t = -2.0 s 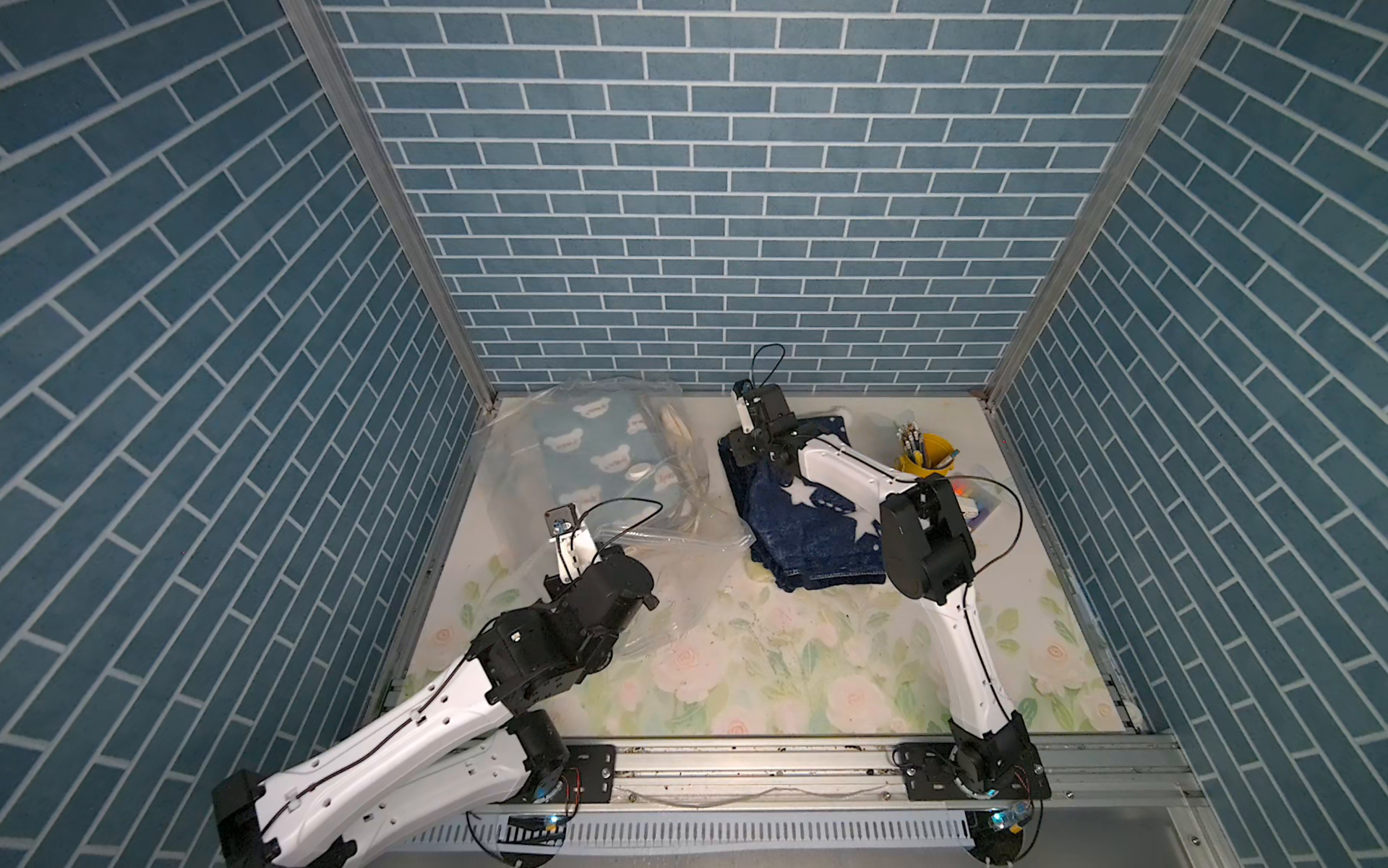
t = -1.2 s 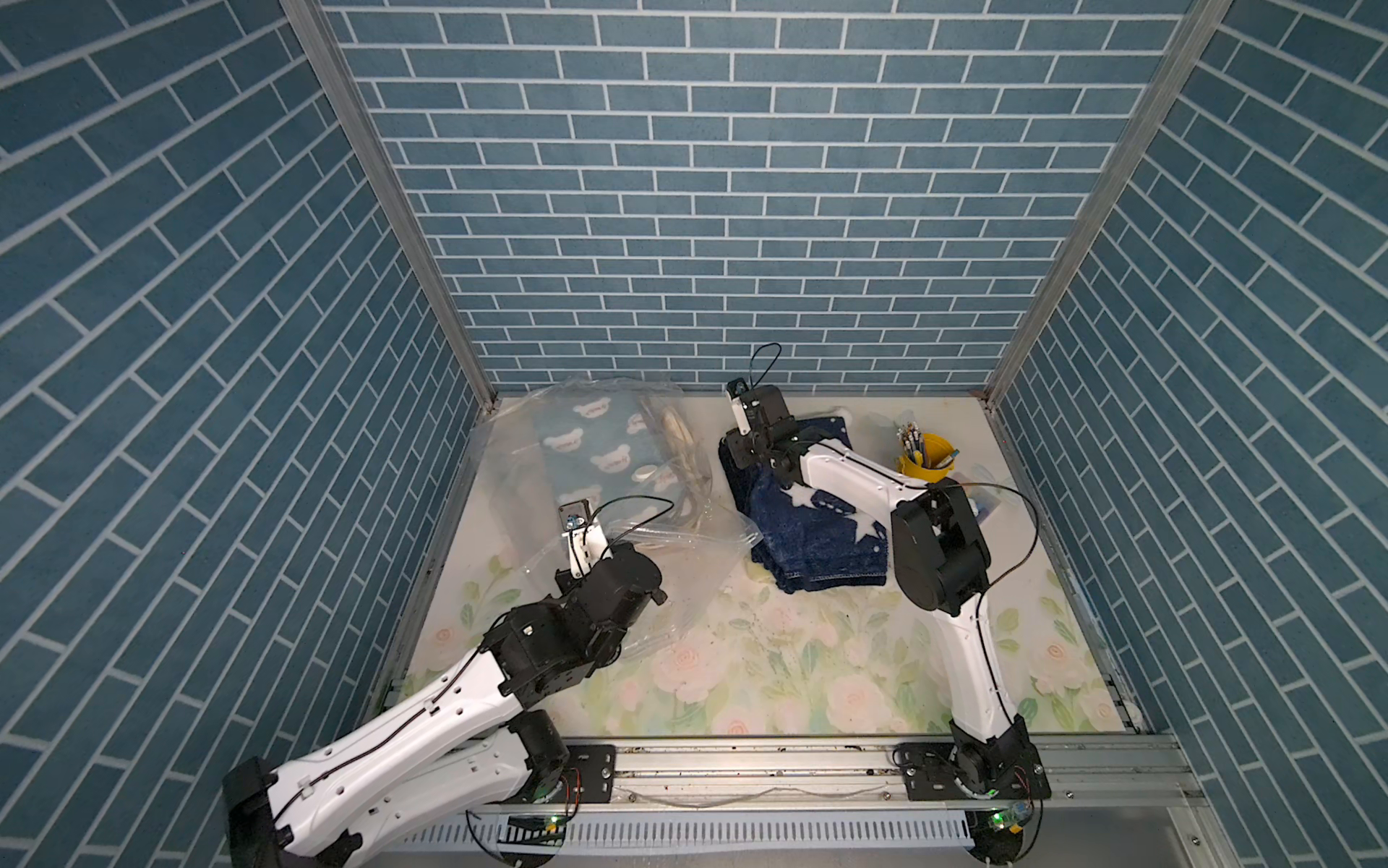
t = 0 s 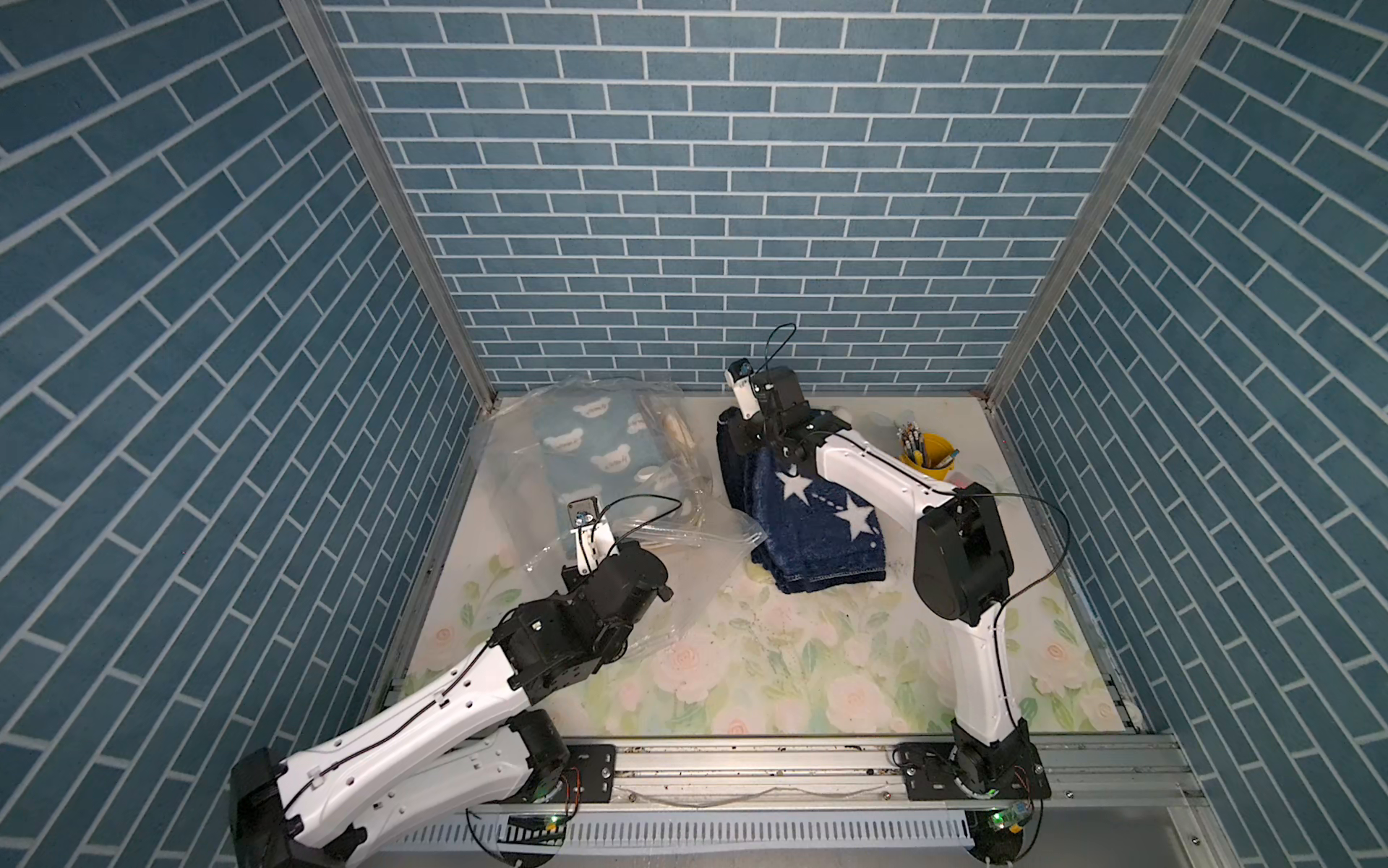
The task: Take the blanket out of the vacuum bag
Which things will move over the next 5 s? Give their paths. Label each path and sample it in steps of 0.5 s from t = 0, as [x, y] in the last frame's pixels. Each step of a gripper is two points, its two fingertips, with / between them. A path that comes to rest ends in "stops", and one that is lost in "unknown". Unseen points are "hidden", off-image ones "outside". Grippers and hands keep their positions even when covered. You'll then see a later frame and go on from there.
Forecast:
robot's left gripper: [614, 537]/[616, 536] [623, 538]/[625, 538] [622, 538]/[624, 538] [631, 537]/[633, 537] [632, 537]/[634, 537] [633, 537]/[635, 536] [635, 536]/[637, 535] [635, 535]/[637, 535] [634, 540]/[636, 540] [639, 535]/[641, 535] [648, 535]/[650, 534]
robot's right gripper: [733, 419]/[735, 419] [727, 450]/[746, 444] [769, 381]/[797, 376] [795, 422]/[822, 418] [807, 423]/[808, 423] [834, 374]/[835, 373] [823, 407]/[847, 406] [795, 452]/[796, 452] [767, 577]/[767, 577] [675, 678]/[676, 677] [676, 574]/[676, 573]

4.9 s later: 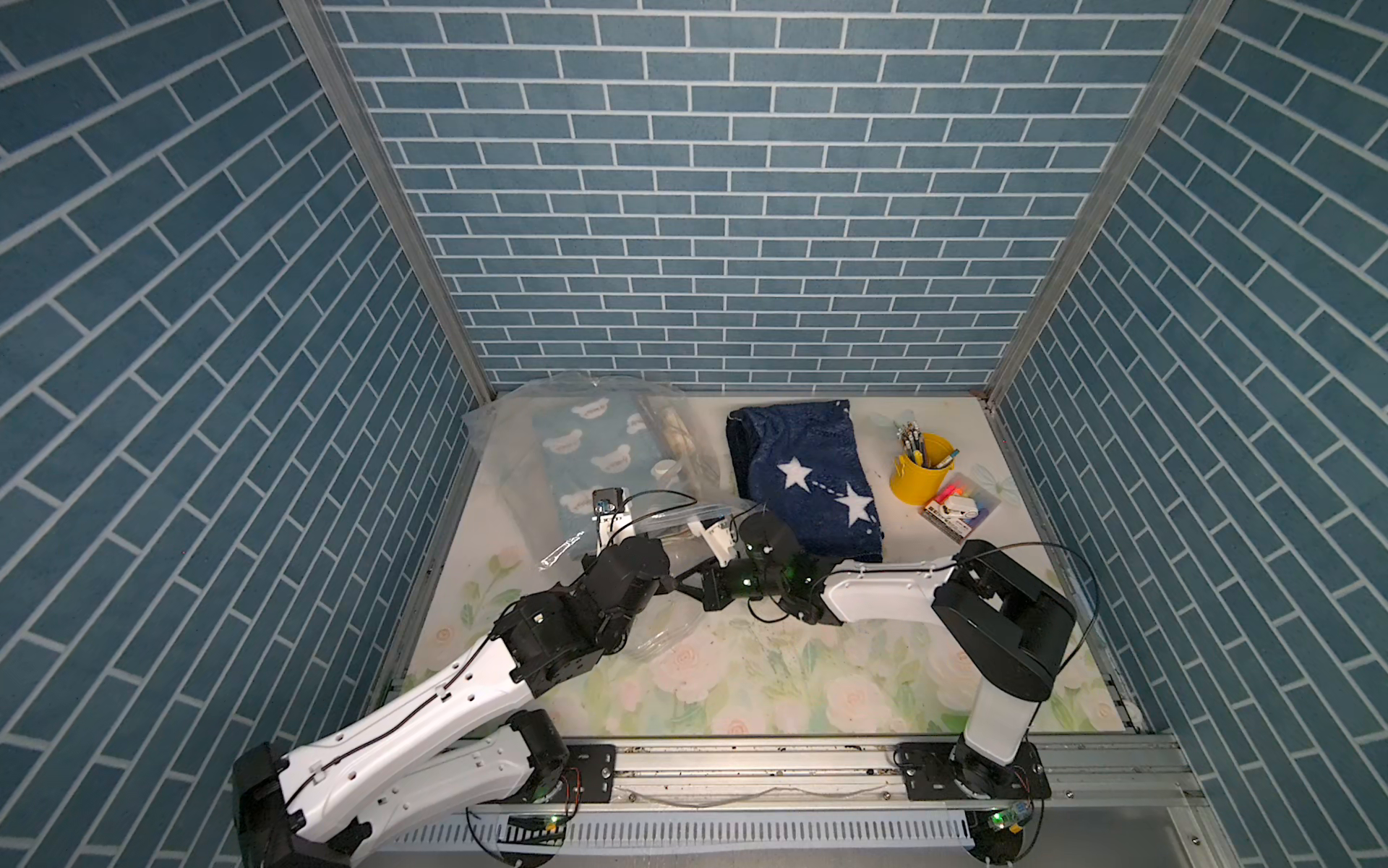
robot's left gripper: [645, 536]/[647, 535] [671, 521]/[673, 520] [645, 544]/[647, 544] [637, 551]/[639, 551] [643, 551]/[645, 551] stops
robot's right gripper: [673, 584]/[673, 583] [685, 521]/[685, 521] [655, 534]/[661, 537] [656, 537]/[667, 546] [649, 533]/[658, 542] [649, 532]/[650, 533] [640, 517]/[640, 518] [652, 534]/[657, 539] stops

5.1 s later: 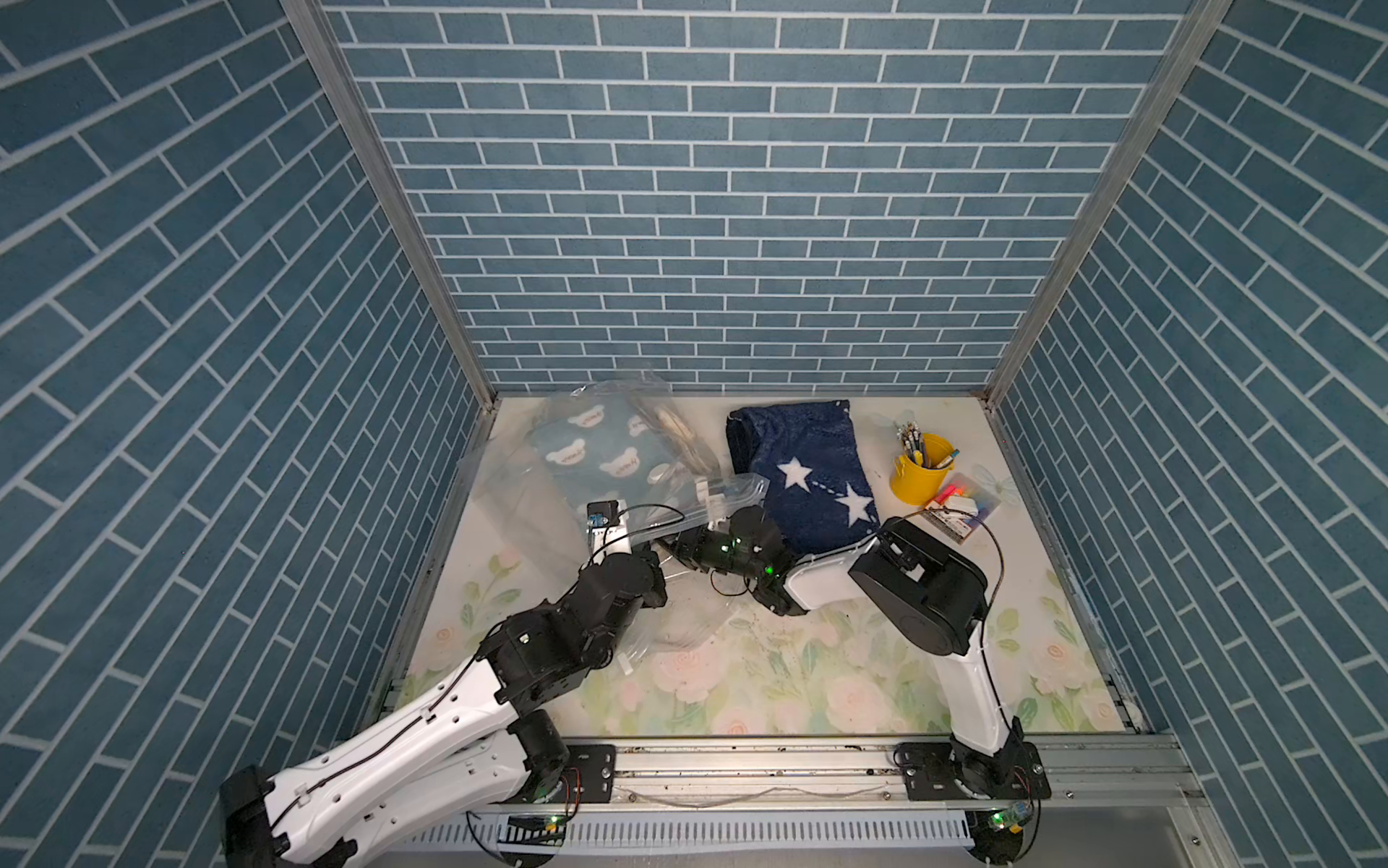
robot's right gripper: [647, 528]/[655, 536] [647, 530]/[656, 538] [644, 527]/[652, 534] [642, 523]/[643, 524] [643, 516]/[644, 517] [652, 518]/[659, 526] [640, 505]/[649, 515] [639, 507]/[639, 507] [633, 496]/[634, 496] [645, 502]/[650, 510] [638, 486]/[645, 497]

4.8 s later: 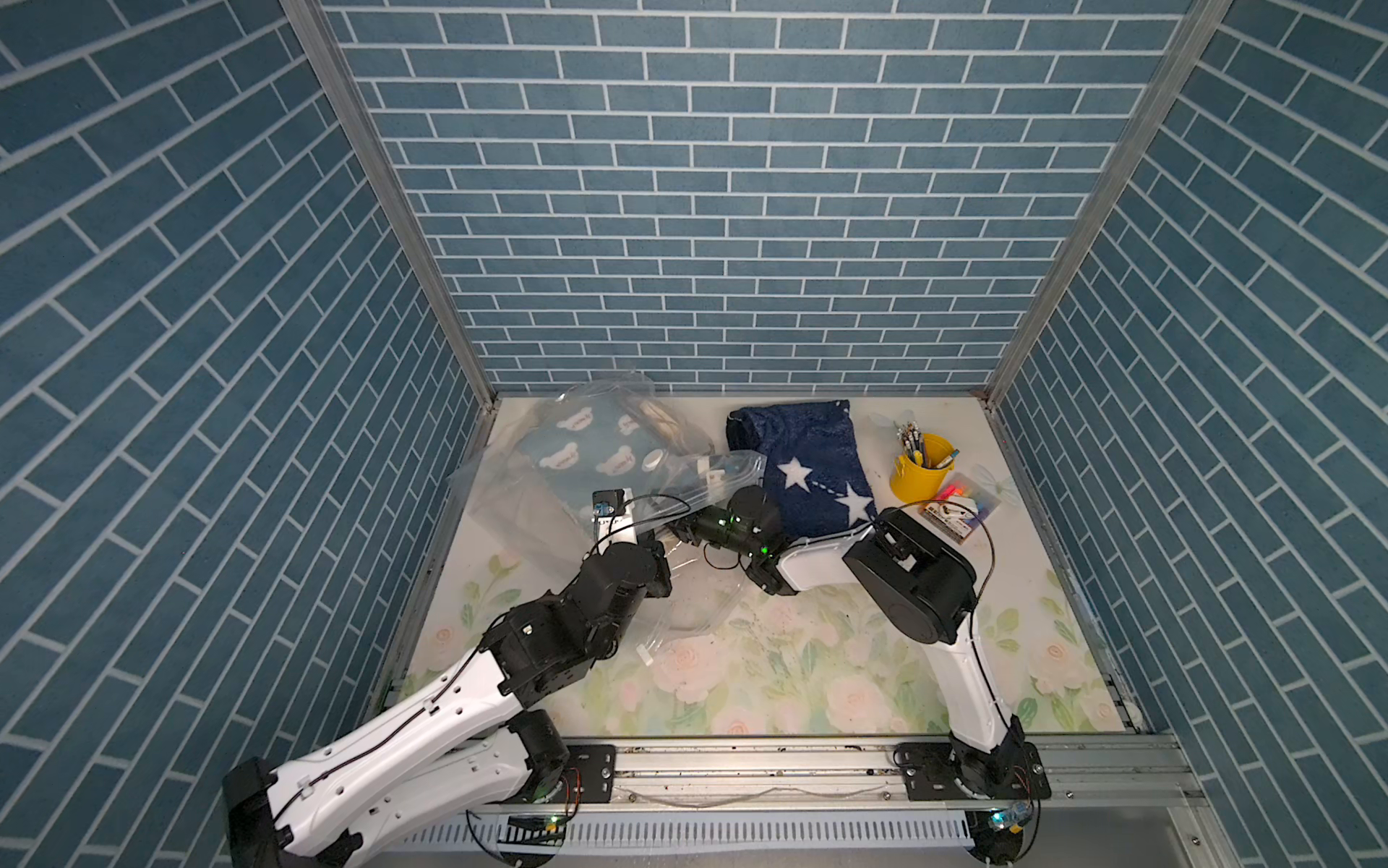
light blue blanket with white motifs: [603, 456] [601, 456] [606, 460] [623, 483] [646, 513] [686, 530] [743, 518] [796, 470] [821, 465] [830, 437] [825, 377]
robot's left gripper: [651, 532]/[653, 532] [651, 532]/[653, 532] [661, 523]/[663, 523] [664, 518]/[666, 518] [661, 514]/[663, 514] [658, 514]/[660, 513] [647, 516]/[649, 516] [630, 530]/[632, 529] [587, 533]/[589, 532] stops
robot's right gripper: [645, 492]/[651, 504] [642, 490]/[642, 490] [654, 502]/[654, 503] [663, 527]/[664, 527] [686, 539]/[686, 539] [719, 542]/[720, 542] [771, 487]/[771, 487] [834, 369]/[835, 369] [852, 412]/[852, 412] [868, 420]/[868, 420] [845, 332]/[845, 332]

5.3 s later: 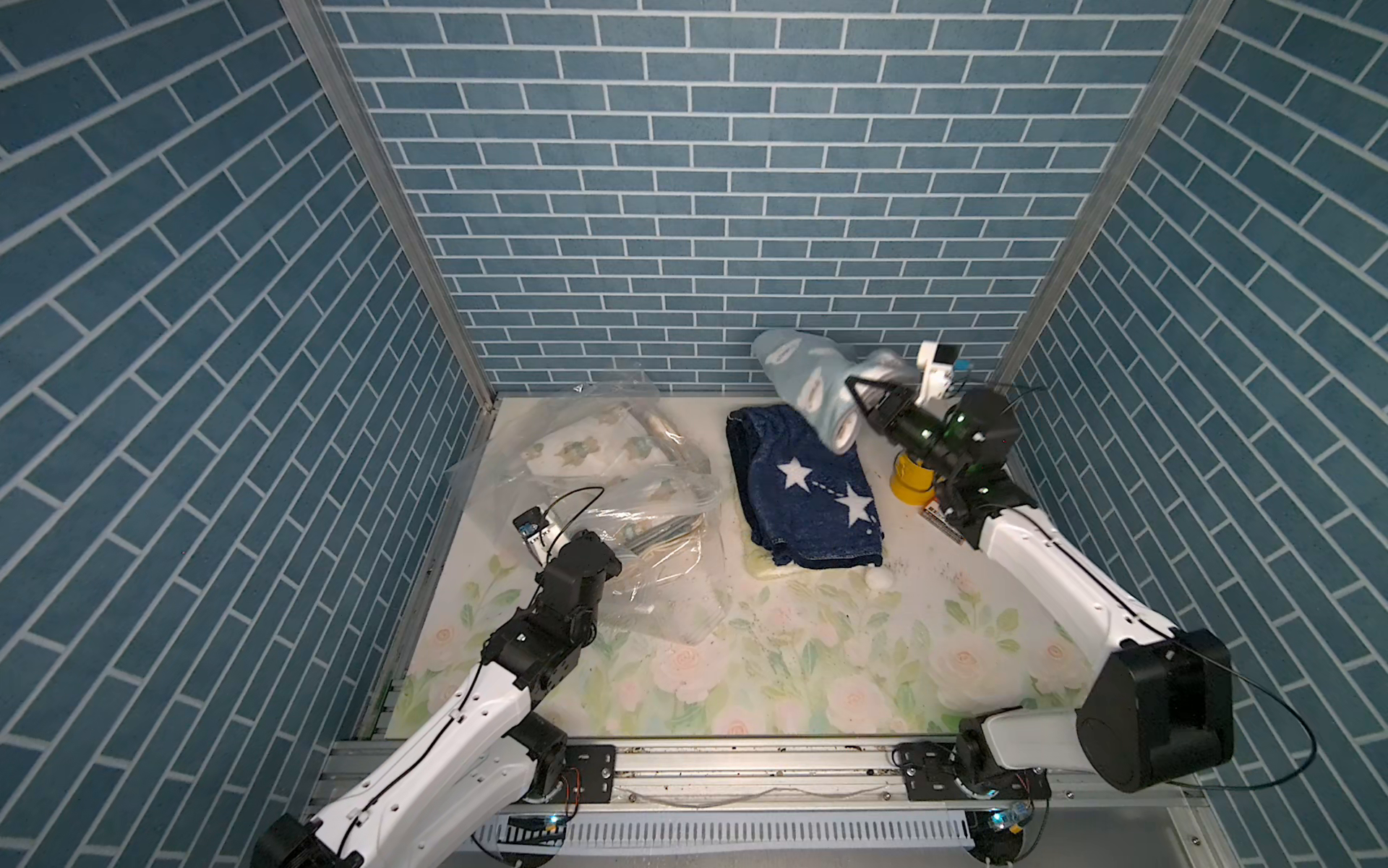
light blue blanket with white motifs: [820, 384] [805, 447] [805, 454] [815, 480] [815, 480] [815, 480] [815, 481] [813, 483] [809, 487] stops
robot's right gripper: [845, 382]/[845, 383] [798, 470]/[799, 471] [809, 470]/[810, 471] [842, 528]/[857, 542] [845, 535]/[860, 538] [787, 507]/[801, 505] [784, 528]/[811, 520] [800, 510]/[802, 510] [780, 506]/[781, 506] [761, 540]/[780, 535] [771, 425]/[796, 424]

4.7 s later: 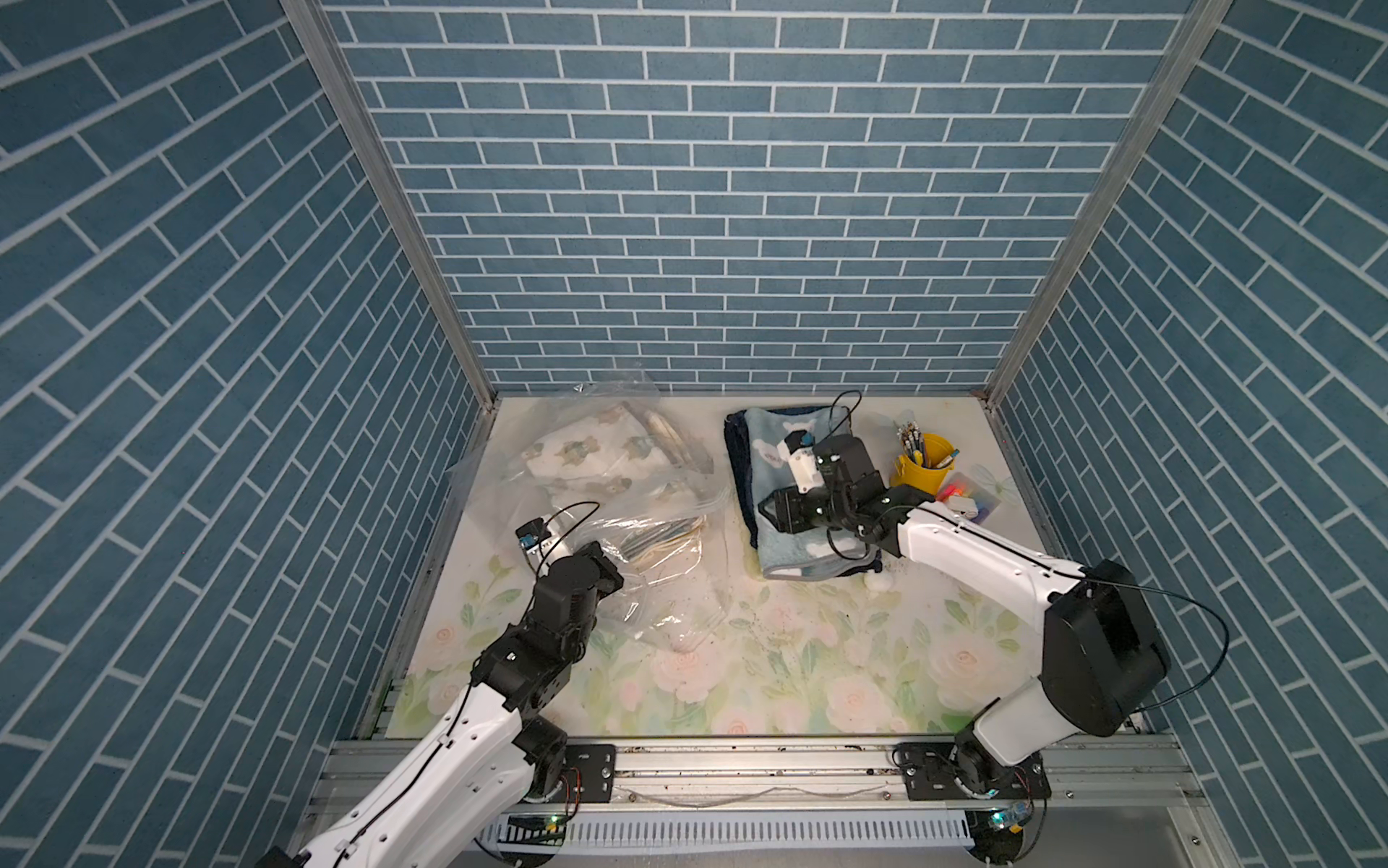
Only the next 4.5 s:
robot's left gripper: [595, 544]/[596, 543] [603, 539]/[604, 538] [612, 538]/[613, 537] [613, 535]/[615, 534] [615, 533]/[616, 532] [616, 531]/[618, 530] [612, 532]/[614, 532] [607, 545]/[610, 544] [599, 565]/[627, 557] [638, 547]/[640, 546]
robot's right gripper: [761, 507]/[782, 502] [759, 419]/[788, 415] [752, 426]/[770, 423] [757, 418]/[758, 418] [741, 407]/[760, 404] [764, 399]/[785, 397] [814, 495]/[815, 495] [821, 448]/[823, 449] [769, 533]/[770, 532] [711, 599]/[712, 599]

